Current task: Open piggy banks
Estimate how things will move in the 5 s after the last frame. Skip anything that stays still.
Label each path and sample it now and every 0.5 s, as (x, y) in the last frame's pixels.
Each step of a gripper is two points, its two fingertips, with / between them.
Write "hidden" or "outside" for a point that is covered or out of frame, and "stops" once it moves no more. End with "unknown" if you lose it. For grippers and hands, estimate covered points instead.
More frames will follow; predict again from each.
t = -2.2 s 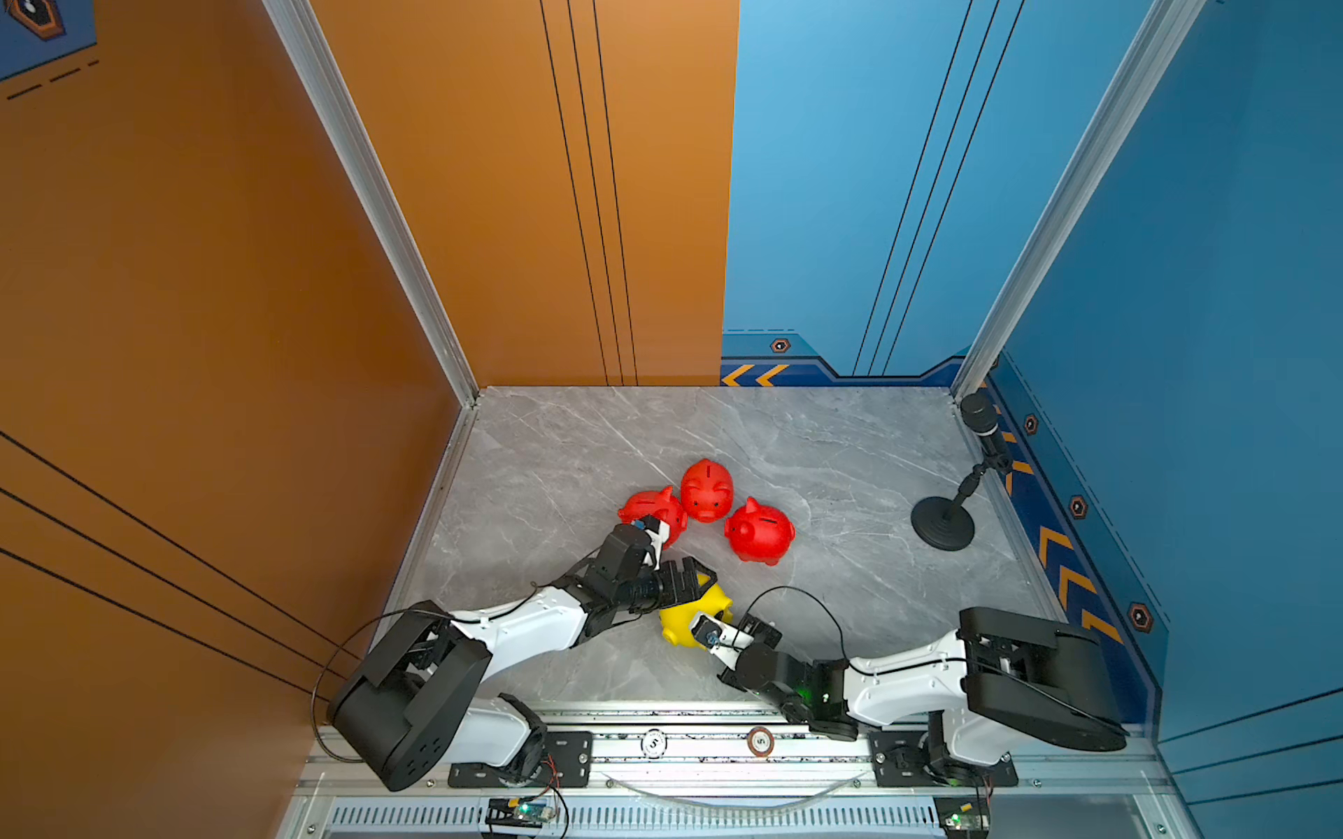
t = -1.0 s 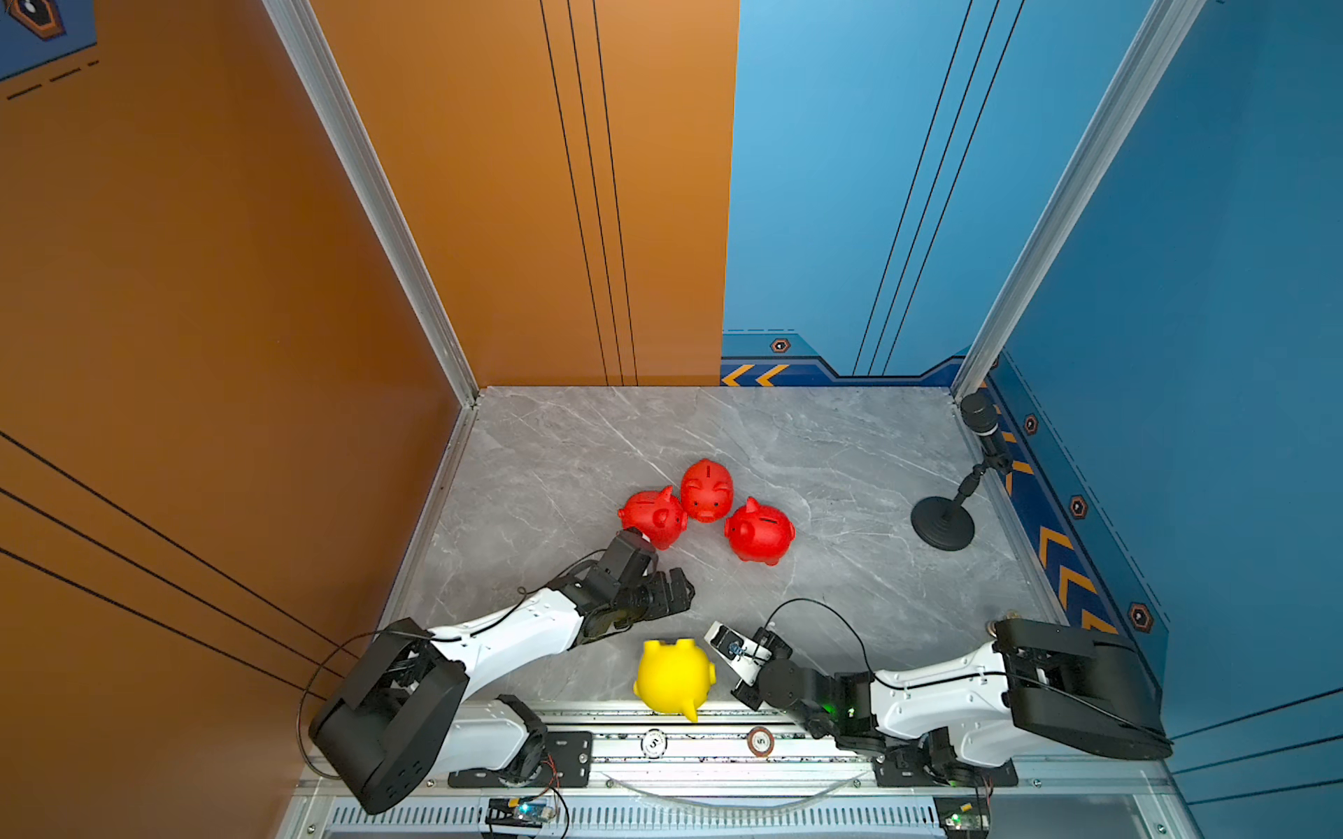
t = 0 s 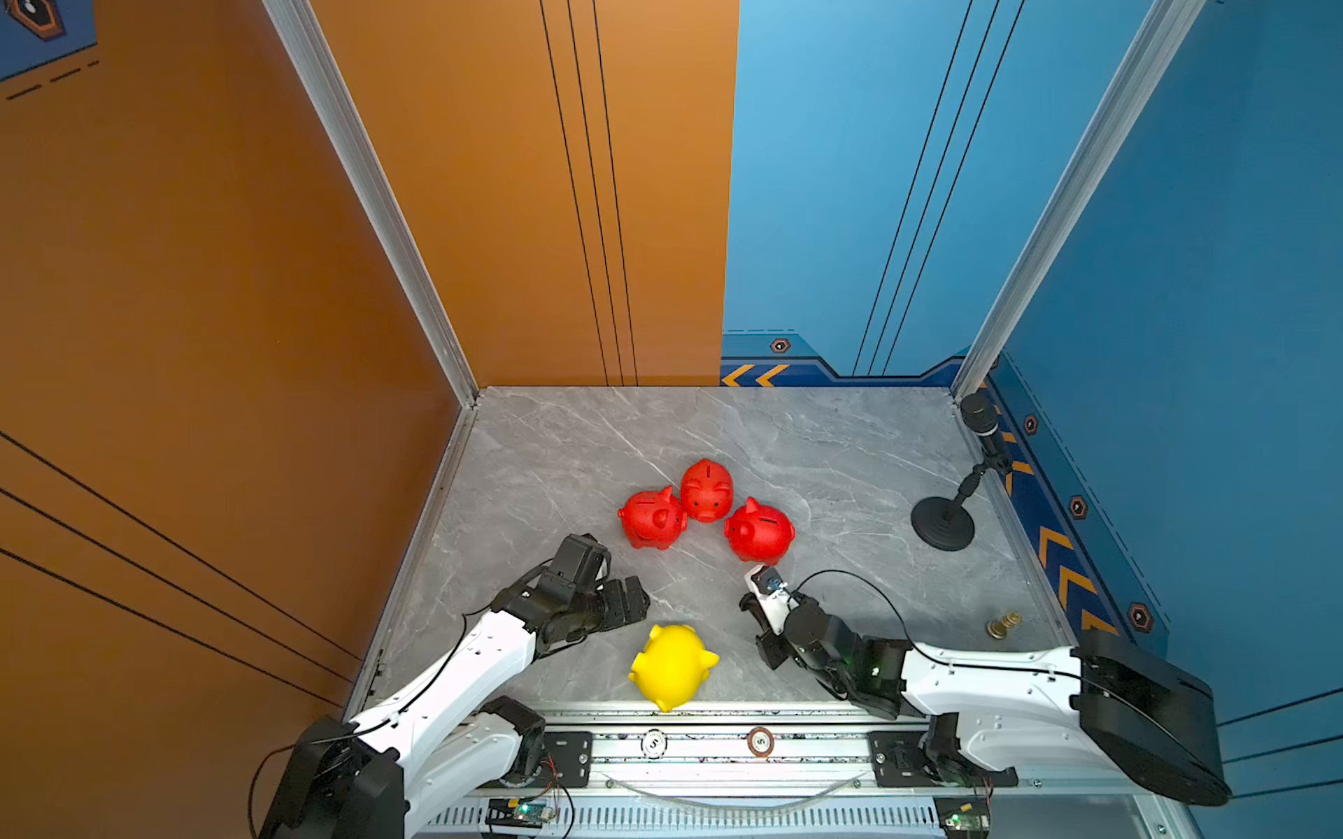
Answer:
yellow piggy bank: (671, 667) (674, 672) (673, 670) (671, 669) (671, 669) (671, 669) (671, 669) (671, 669) (668, 671) (695, 656) (700, 649)
small black round plug: (747, 602) (794, 575) (810, 549) (800, 517) (794, 492) (795, 491) hidden (795, 491) stops
robot's left gripper: (599, 616)/(647, 601) (602, 611)/(650, 597) (600, 610)/(649, 596) (599, 611)/(649, 598) (599, 613)/(649, 599) (600, 609)/(649, 595) (594, 606)/(643, 592) (586, 607)/(635, 589) (518, 614)/(567, 578) (502, 619)/(550, 579) (561, 605)/(607, 579)
robot's right gripper: (748, 604)/(749, 604) (797, 579)/(799, 578) (822, 550)/(823, 550) (797, 503)/(799, 503) (787, 486)/(798, 486) (784, 478)/(816, 474) (757, 557)/(801, 534) (702, 681)/(725, 621) (632, 685)/(654, 620) (654, 616)/(688, 570) (686, 596)/(725, 558)

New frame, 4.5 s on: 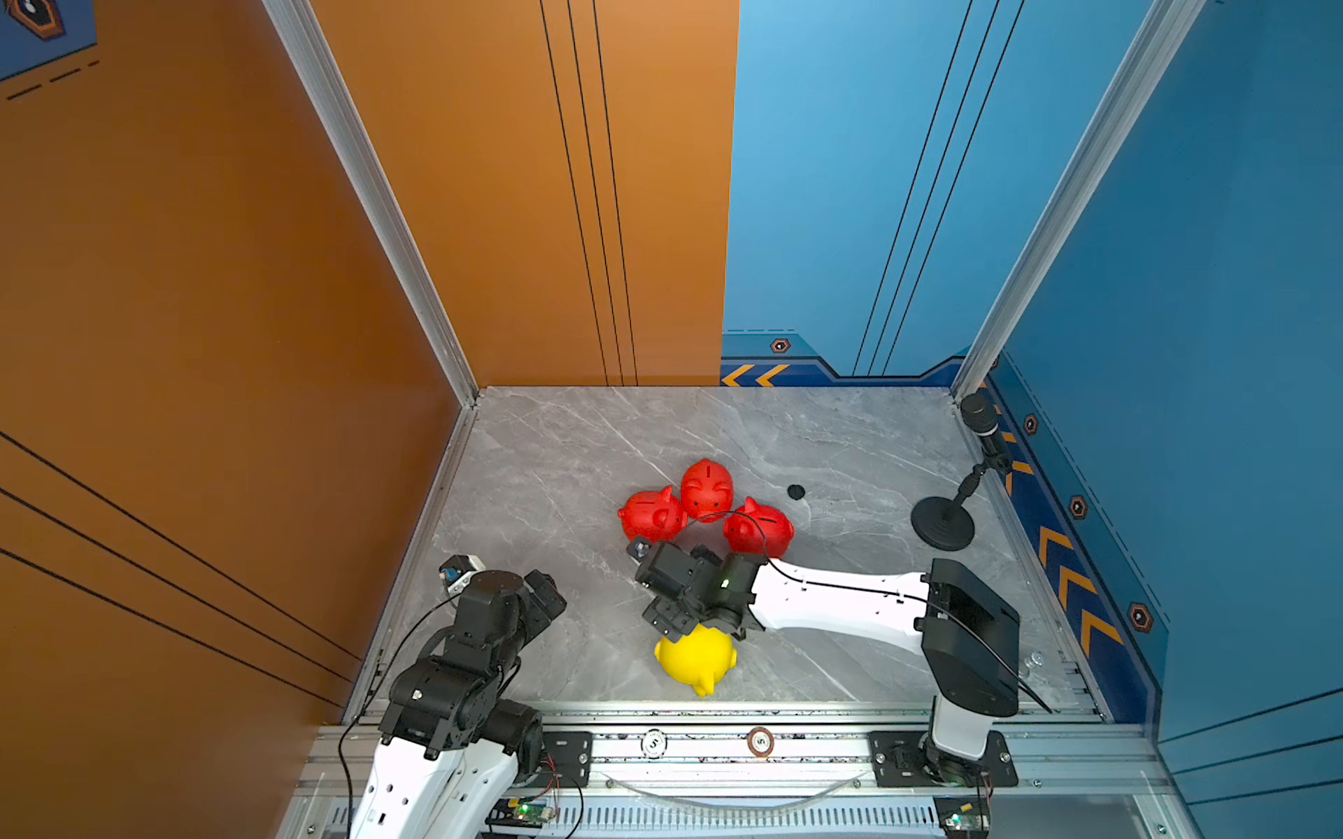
yellow piggy bank: (697, 654) (700, 649) (700, 646) (699, 643) (700, 635) (706, 614) (709, 613) (704, 617) (693, 620) (679, 610) (674, 605)
robot's left gripper: (503, 619)/(551, 580) (566, 604)/(612, 580) (613, 604)/(659, 592) (621, 596)/(666, 584) (621, 589)/(666, 577) (616, 589)/(661, 576) (612, 591)/(657, 577) (613, 592)/(658, 578) (626, 595)/(671, 584) (620, 609)/(659, 588) (622, 604)/(654, 580)
robot's right gripper: (657, 611)/(692, 566) (685, 596)/(725, 558) (701, 591)/(742, 555) (723, 665)/(759, 615) (701, 667)/(746, 629) (710, 628)/(759, 603) (726, 627)/(775, 607) (731, 616)/(776, 604) (715, 619)/(747, 611) (699, 607)/(719, 604) (687, 600)/(700, 598)

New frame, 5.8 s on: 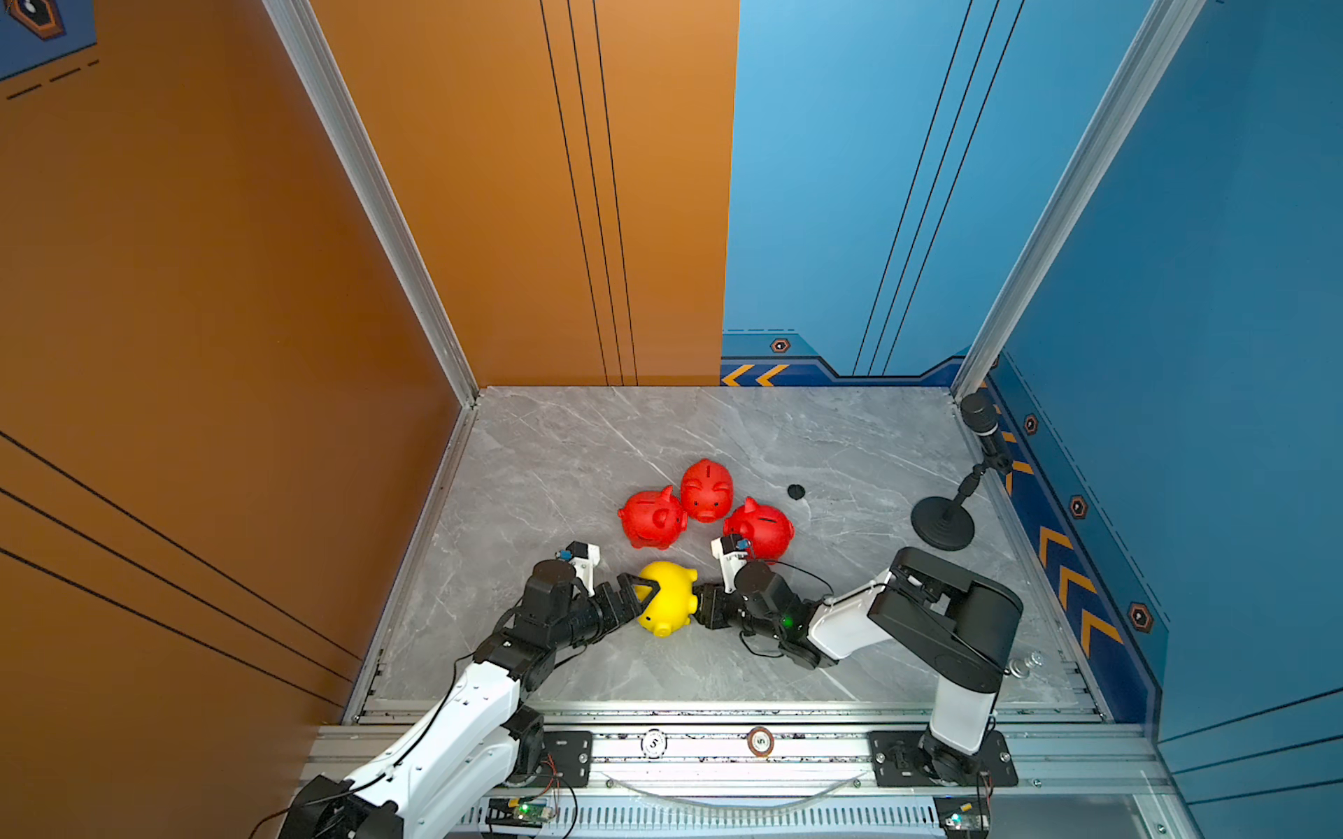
robot's left gripper: (627, 607)/(658, 587) (631, 609)/(658, 588) (637, 604)/(662, 583) (643, 604)/(669, 583) (636, 601)/(660, 578) (635, 600)/(661, 575) (631, 597)/(656, 569) (624, 595)/(648, 564) (611, 595)/(632, 565) (605, 600)/(632, 566) (596, 615)/(623, 580)

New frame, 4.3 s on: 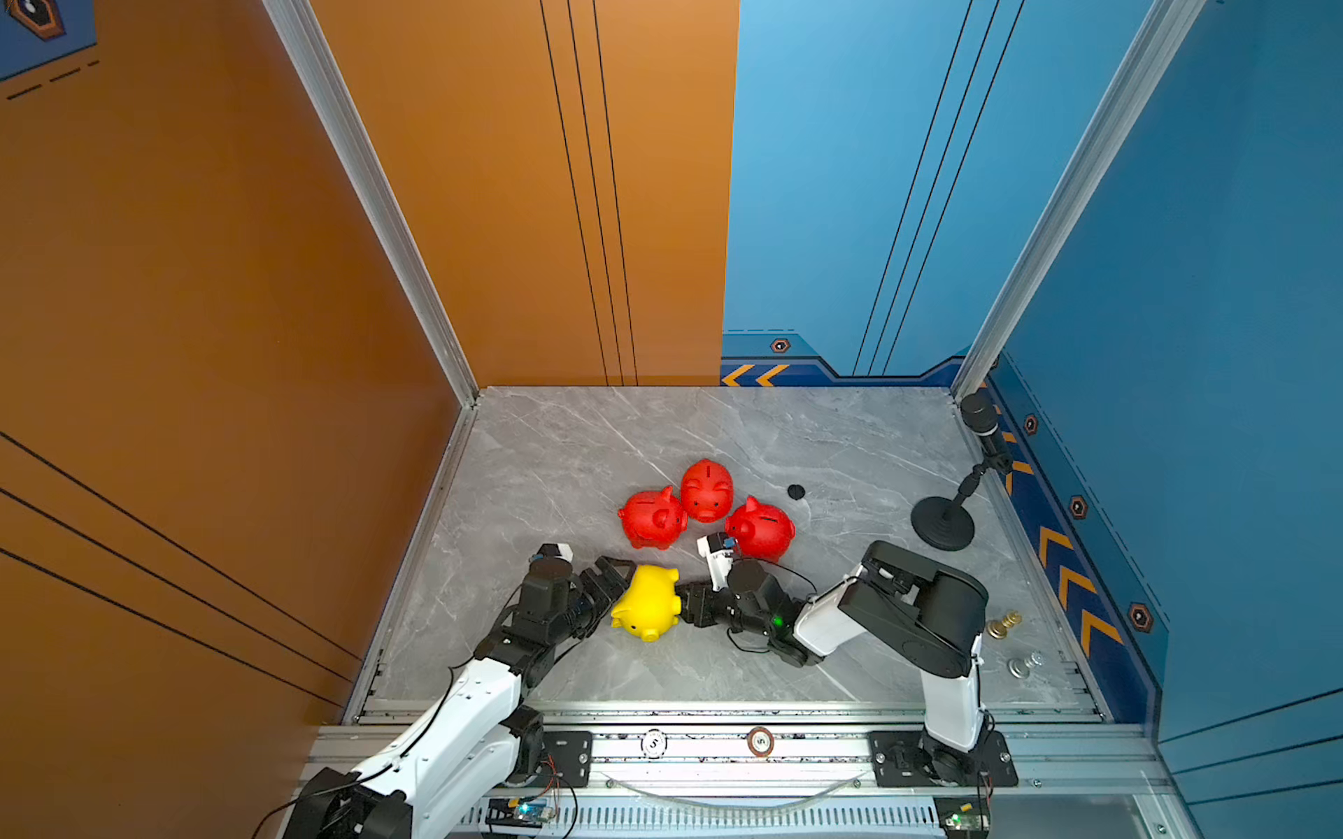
yellow piggy bank: (646, 602) (648, 599) (648, 591) (649, 583) (658, 585) (667, 586) (677, 588) (703, 594) (728, 600) (752, 606) (756, 609)
robot's left gripper: (608, 596)/(633, 565) (594, 616)/(622, 581) (606, 604)/(631, 571) (617, 592)/(641, 562) (626, 576)/(651, 550) (637, 573)/(665, 554) (648, 576)/(683, 567) (721, 579)/(768, 593) (738, 566)/(796, 583) (666, 538)/(717, 552) (603, 552)/(651, 565)
robot's right gripper: (665, 595)/(678, 593) (666, 594)/(679, 593) (665, 590)/(676, 590) (664, 583)/(674, 584) (667, 575)/(679, 577) (686, 584)/(706, 585) (717, 593)/(754, 589) (783, 587)/(834, 585) (822, 577)/(876, 579) (773, 587)/(825, 579) (734, 589)/(790, 576)

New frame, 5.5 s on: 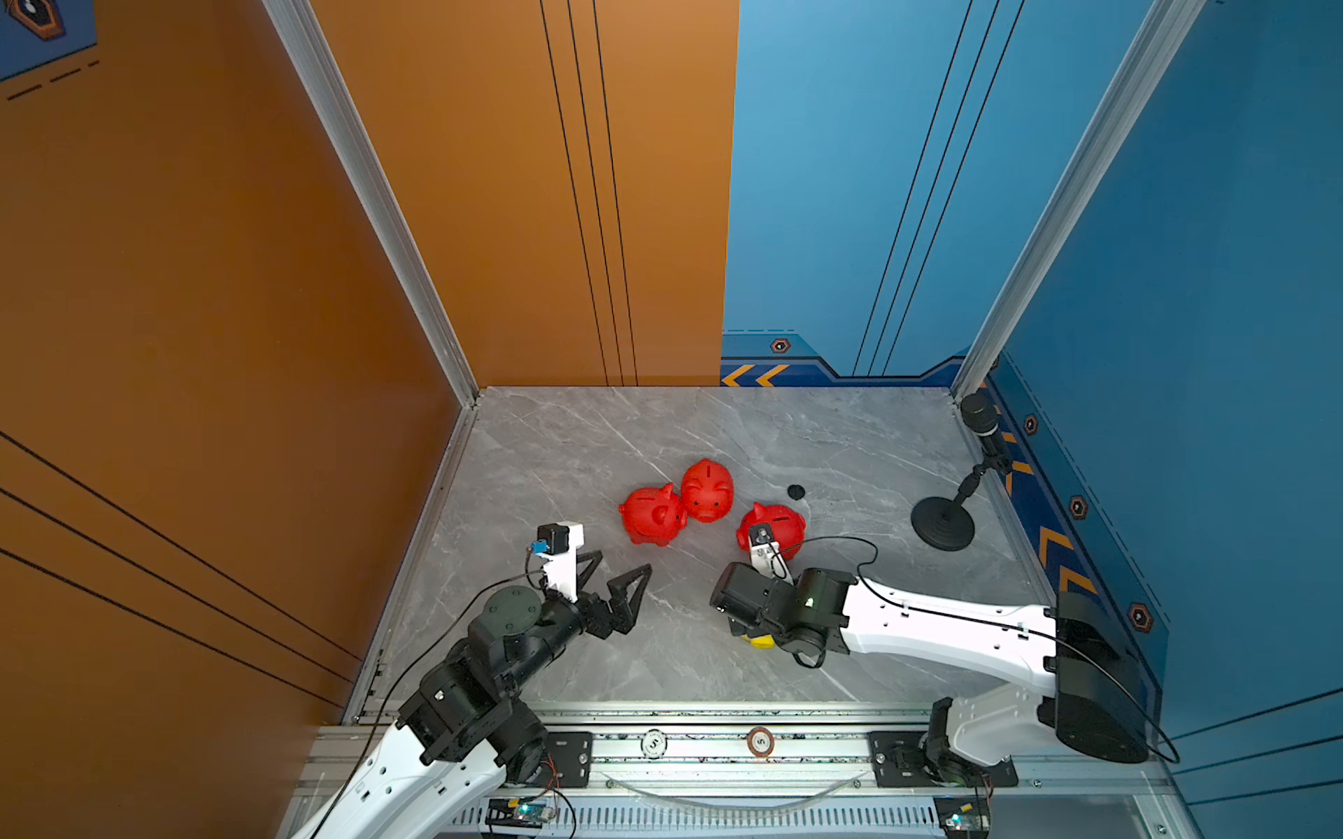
yellow piggy bank: (760, 612) (775, 610) (776, 610) (785, 598) (808, 548) (839, 523) (840, 487) (810, 450) (785, 438) stops
robot's left gripper: (603, 554)/(650, 568) (603, 554)/(650, 568) (617, 560)/(663, 576) (647, 565)/(688, 586) (647, 564)/(688, 586) (646, 563)/(687, 585) (644, 564)/(686, 585) (639, 555)/(683, 571) (638, 553)/(682, 567) (635, 554)/(678, 568) (626, 561)/(667, 575)
robot's right gripper: (738, 599)/(796, 586) (754, 601)/(811, 593) (753, 607)/(800, 599) (757, 604)/(803, 595) (799, 525)/(845, 522) (831, 509)/(877, 506) (827, 468)/(871, 464) (786, 421)/(826, 417) (769, 430)/(806, 424) (761, 425)/(806, 416) (749, 457)/(793, 446)

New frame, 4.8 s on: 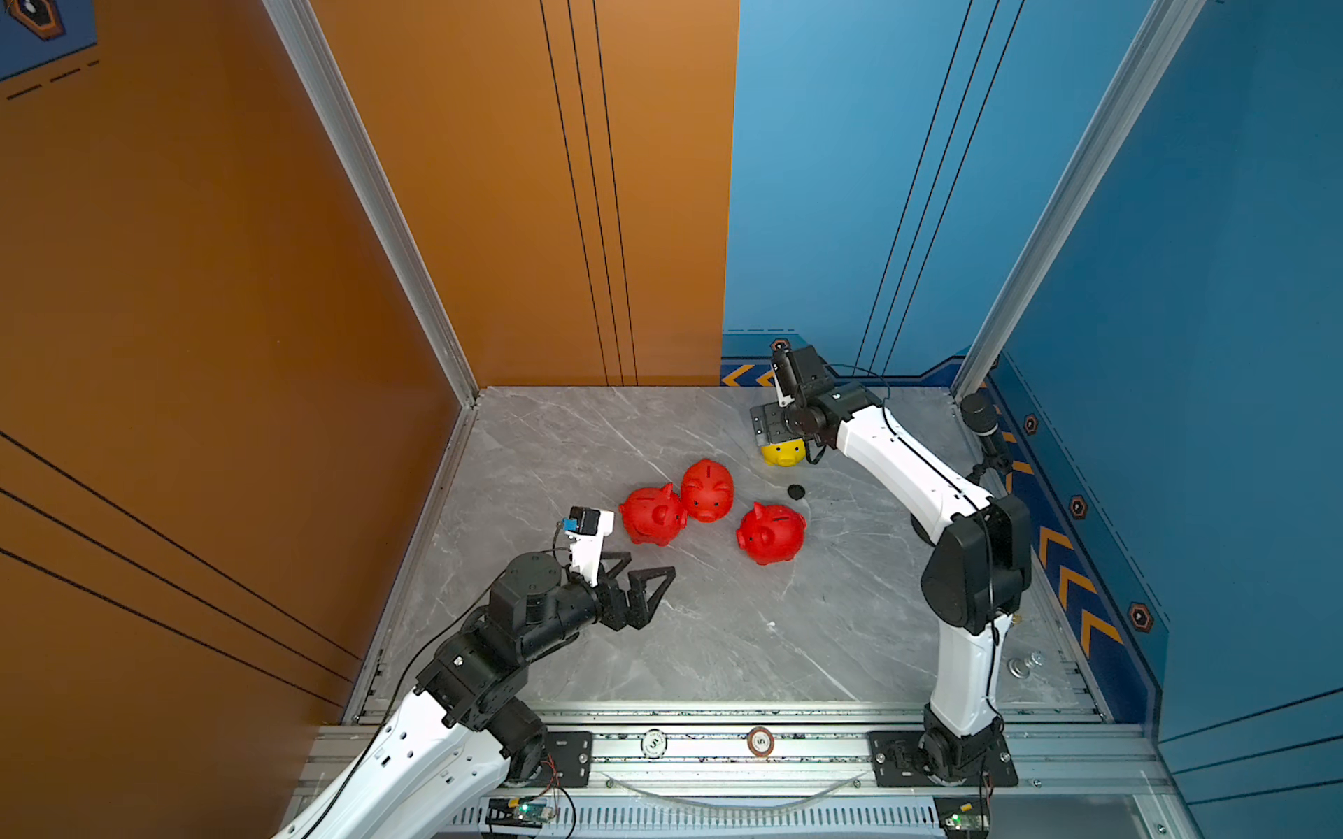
red piggy bank: (770, 533) (770, 533) (765, 541) (761, 550) (761, 552) (756, 559) (754, 575) (756, 581) (759, 584) (762, 587) (760, 598)
robot's left gripper: (631, 556)/(673, 571) (620, 569)/(660, 582) (622, 571)/(663, 583) (639, 573)/(682, 584) (694, 557)/(742, 576) (716, 533)/(763, 561) (702, 552)/(746, 584) (724, 548)/(766, 581) (734, 565)/(773, 602) (743, 560)/(784, 598) (745, 564)/(784, 593)
robot's right gripper: (760, 425)/(809, 414) (741, 485)/(780, 476) (733, 521)/(767, 510) (739, 533)/(774, 521) (791, 509)/(834, 509) (761, 515)/(798, 509) (734, 531)/(767, 522) (776, 509)/(821, 509) (795, 509)/(842, 512) stops

